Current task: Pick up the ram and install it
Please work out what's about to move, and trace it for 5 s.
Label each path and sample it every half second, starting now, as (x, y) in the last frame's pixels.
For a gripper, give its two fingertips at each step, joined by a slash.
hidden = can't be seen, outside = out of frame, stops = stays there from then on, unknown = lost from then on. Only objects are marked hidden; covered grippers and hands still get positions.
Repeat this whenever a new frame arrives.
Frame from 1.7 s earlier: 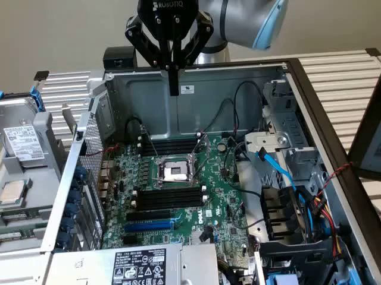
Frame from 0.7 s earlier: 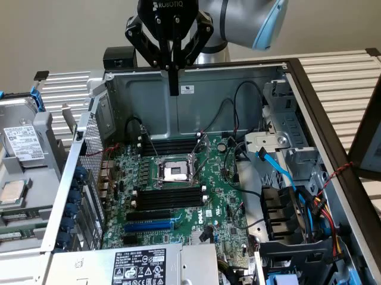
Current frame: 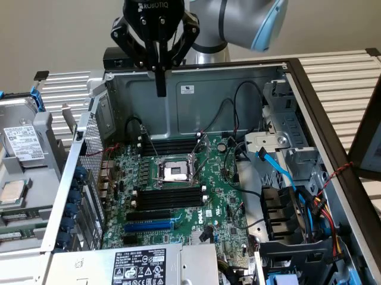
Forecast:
black Robotiq gripper: (159, 97)/(164, 97) (146, 98)/(151, 98) (132, 99)/(136, 99) (117, 101)/(122, 101) (102, 103)/(107, 103) (88, 105)/(93, 104) (73, 107)/(78, 106) (58, 109)/(63, 109) (43, 112)/(48, 112) (28, 115)/(33, 115) outside

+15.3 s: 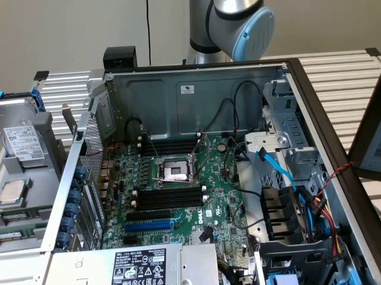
black Robotiq gripper: outside outside outside outside outside outside outside (2, 200)/(8, 191) (5, 203)/(10, 193) (8, 205)/(13, 196) (10, 208)/(15, 198)

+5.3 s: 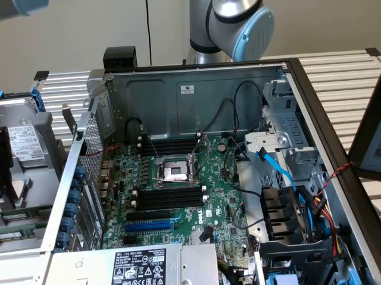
black Robotiq gripper: (12, 210)/(17, 199) (14, 212)/(18, 202) (15, 214)/(20, 204) (17, 216)/(21, 206) (21, 219)/(25, 209) (26, 222)/(30, 213) (28, 224)/(32, 215) (28, 225)/(32, 216) (28, 226)/(32, 217) (26, 227)/(30, 218) (25, 228)/(28, 219)

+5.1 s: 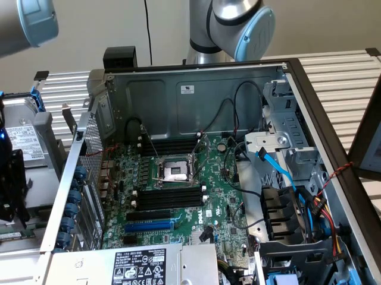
black Robotiq gripper: (24, 229)/(28, 219) (25, 230)/(28, 220) (25, 231)/(29, 222) (26, 232)/(30, 223) (27, 231)/(30, 224) (27, 231)/(29, 225) (28, 231)/(29, 227) (28, 230)/(29, 227) (27, 228)/(28, 225) (26, 226)/(27, 223) (25, 224)/(26, 221)

